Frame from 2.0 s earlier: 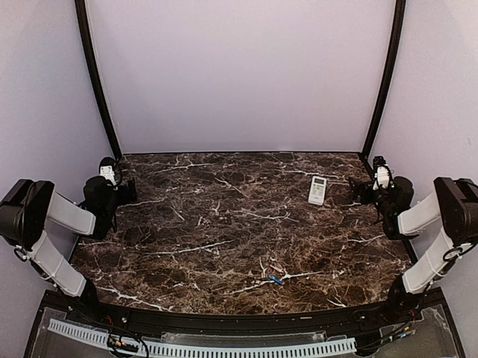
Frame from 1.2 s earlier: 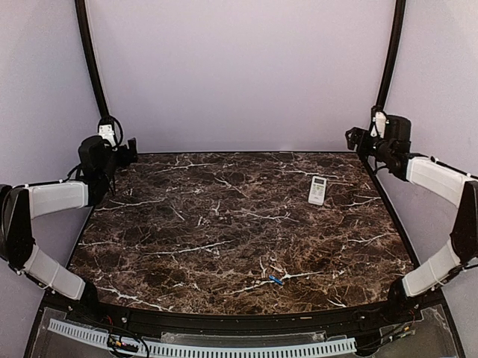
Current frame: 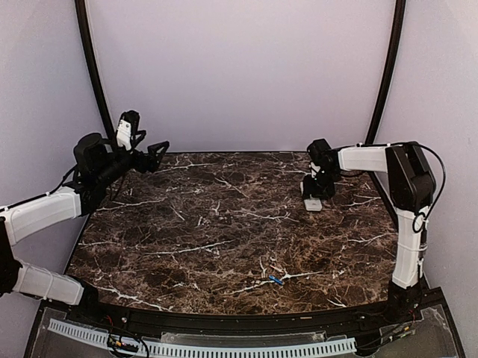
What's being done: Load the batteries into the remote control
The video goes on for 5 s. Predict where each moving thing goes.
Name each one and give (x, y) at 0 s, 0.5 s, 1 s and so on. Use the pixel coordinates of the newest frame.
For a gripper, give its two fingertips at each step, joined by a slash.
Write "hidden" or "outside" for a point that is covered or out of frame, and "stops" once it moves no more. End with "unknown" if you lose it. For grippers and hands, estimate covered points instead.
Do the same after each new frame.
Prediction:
white remote control: (311, 195) (243, 223) (227, 234) (229, 232) (231, 217) (233, 209) (232, 208) (225, 200) (215, 194) (211, 188) (212, 193)
white battery cover: hidden hidden hidden hidden hidden (254, 199) (250, 195) (240, 185) (229, 178) (226, 173) (228, 180)
robot's left gripper: (147, 133)/(169, 145) (213, 205)/(212, 239) (212, 224)/(210, 240) (213, 232)/(212, 238) (220, 209)/(221, 216) (217, 215)/(218, 221) (217, 217)/(217, 223) (205, 183)/(217, 224) (206, 179)/(220, 210) (206, 181)/(217, 202) (206, 190)/(216, 212)
robot's right gripper: (304, 197)/(317, 198) (241, 227)/(250, 223) (223, 239)/(230, 234) (225, 242)/(232, 237) (240, 210)/(246, 185) (249, 219)/(251, 194) (243, 218)/(243, 211) (233, 203)/(234, 201) (220, 198)/(223, 198) (217, 192)/(219, 192) (219, 190)/(232, 184)

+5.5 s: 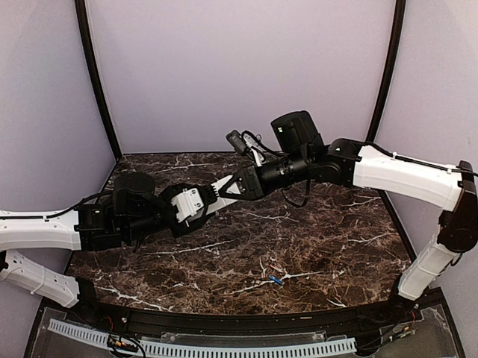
white remote control: (213, 199) (215, 199) (217, 204) (217, 207) stops
white battery cover: (230, 186) (232, 186) (235, 195) (236, 198) (237, 198) (237, 199) stops
robot's left gripper: (205, 192)/(214, 213) (206, 193)/(215, 214) (211, 198)/(218, 220) (211, 200)/(218, 221) (211, 201)/(219, 222) (211, 201)/(219, 222) (211, 202)/(218, 223) (211, 204)/(218, 224) (210, 206)/(217, 226) (209, 205)/(216, 225) (212, 201)/(219, 222)
robot's right gripper: (221, 193)/(224, 192) (227, 193)/(234, 190) (238, 177)/(244, 174) (239, 185)/(243, 184) (239, 191)/(244, 191) (240, 195)/(243, 194) (241, 196)/(243, 196) (239, 198)/(242, 198) (233, 206)/(244, 206) (227, 207)/(230, 207) (233, 204)/(237, 204)

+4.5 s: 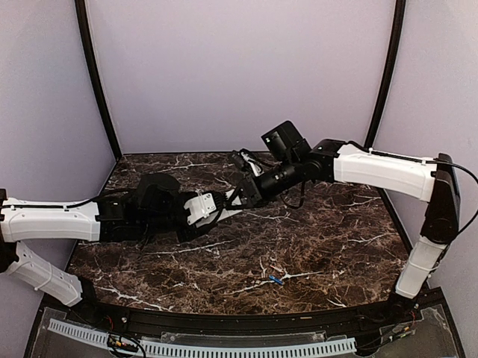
white remote control: (217, 208) (216, 209) (216, 212) (208, 212) (213, 219) stops
white battery cover: (235, 201) (235, 202) (235, 206) (226, 209) (231, 220) stops
robot's left gripper: (209, 205)/(216, 225) (212, 201)/(219, 222) (210, 207)/(216, 227) (202, 197)/(206, 215) (208, 204)/(204, 217) stops
robot's right gripper: (227, 208)/(231, 207) (233, 204)/(236, 204) (238, 201)/(245, 200) (250, 206)/(259, 204) (251, 208)/(259, 205) (236, 216)/(247, 213) (228, 214)/(238, 212) (231, 223)/(238, 220) (238, 222)/(245, 218) (232, 219)/(240, 216) (229, 223)/(233, 221)

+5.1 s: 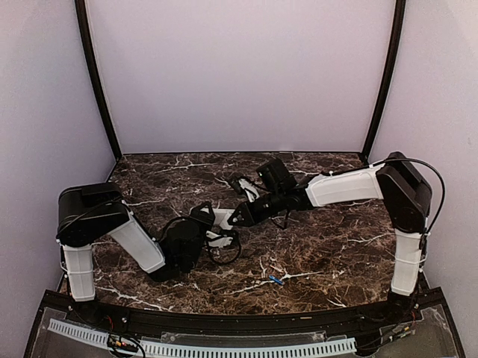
white remote control: (212, 216) (211, 216) (211, 210) (210, 189) (206, 219) (213, 264) (218, 280) stops
white battery cover: (228, 220) (233, 217) (278, 209) (308, 229) (307, 230) (306, 230) (306, 230) (306, 230) hidden hidden hidden
robot's left gripper: (209, 203)/(205, 216) (209, 203)/(205, 216) (205, 194)/(205, 208) (198, 188)/(207, 208) (197, 216)/(204, 235) (205, 262)/(207, 279) (210, 276)/(211, 292) (211, 270)/(212, 300) (210, 244)/(215, 274) (198, 214)/(211, 241) (196, 211)/(211, 238)
robot's right gripper: (229, 223)/(231, 222) (235, 219)/(236, 218) (284, 207)/(286, 207) (306, 225)/(308, 224) (297, 237)/(304, 230) (280, 228)/(290, 222) (276, 232)/(286, 226) (276, 241)/(286, 236) (279, 268)/(288, 262) (272, 280)/(280, 275) (274, 285)/(276, 283)

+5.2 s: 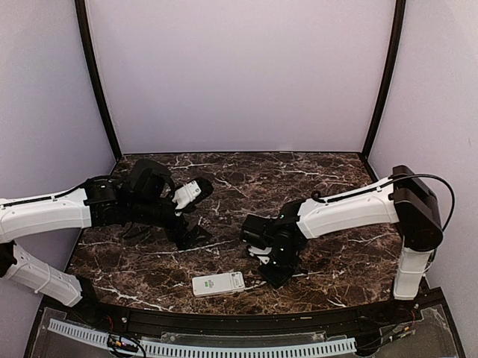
blue battery: hidden (252, 241) (245, 219) (248, 189) (250, 157) (244, 166) (248, 169) (254, 181) (259, 197) (263, 217) (267, 238)
robot's left gripper: (196, 210)/(211, 237) (192, 201)/(208, 228) (193, 205)/(208, 232) (191, 211)/(203, 240) (189, 207)/(200, 237) (189, 208)/(200, 239) (189, 209)/(200, 240) (189, 209)/(200, 240) (199, 222)/(206, 255) (211, 254)/(213, 288) (205, 270)/(212, 299)
robot's right gripper: (274, 285)/(275, 284) (251, 241)/(252, 239) (248, 223)/(248, 222) (249, 208)/(249, 207) (250, 159)/(250, 160) (240, 179)/(240, 178) (248, 177)/(247, 174) (248, 163)/(248, 161) (258, 196)/(259, 195) (259, 246)/(261, 246) (266, 245)/(267, 245)

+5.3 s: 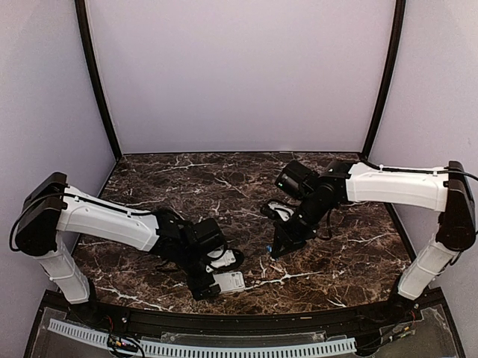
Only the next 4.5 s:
white remote control: (218, 283) (222, 286) (230, 291) (233, 293) (234, 292) (243, 291) (267, 286) stops
blue battery: (270, 250) (276, 248) (287, 242) (289, 245) (287, 247) (287, 258) (289, 278) (285, 279) stops
robot's left gripper: (207, 272)/(216, 298) (212, 281)/(220, 298) (223, 286)/(233, 303) (219, 282)/(235, 307) (206, 291)/(219, 313) (221, 291)/(230, 306) (240, 286)/(249, 302) stops
robot's right gripper: (274, 256)/(275, 255) (277, 256)/(278, 256) (291, 246)/(292, 246) (292, 251)/(294, 251) (290, 252)/(292, 252) (290, 263)/(291, 263) (292, 284)/(293, 284) (289, 282)/(290, 282) (287, 285)/(288, 285) (284, 284)/(286, 284)

